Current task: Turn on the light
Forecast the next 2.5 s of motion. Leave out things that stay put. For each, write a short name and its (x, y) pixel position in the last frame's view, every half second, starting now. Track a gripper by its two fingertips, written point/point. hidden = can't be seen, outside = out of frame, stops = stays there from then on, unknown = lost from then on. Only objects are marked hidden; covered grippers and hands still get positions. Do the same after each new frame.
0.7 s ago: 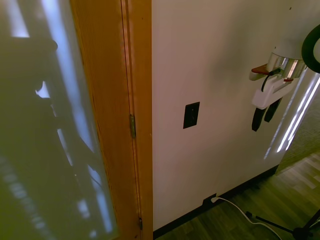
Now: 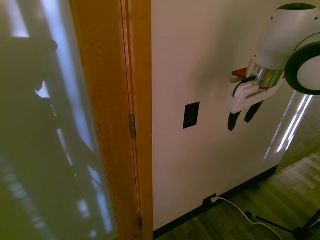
black two-finger robot gripper: (230, 131)/(246, 122) (211, 127)/(228, 121) (194, 125)/(212, 120) (187, 125)/(206, 120) (187, 124)/(202, 121) (190, 124)/(195, 122)

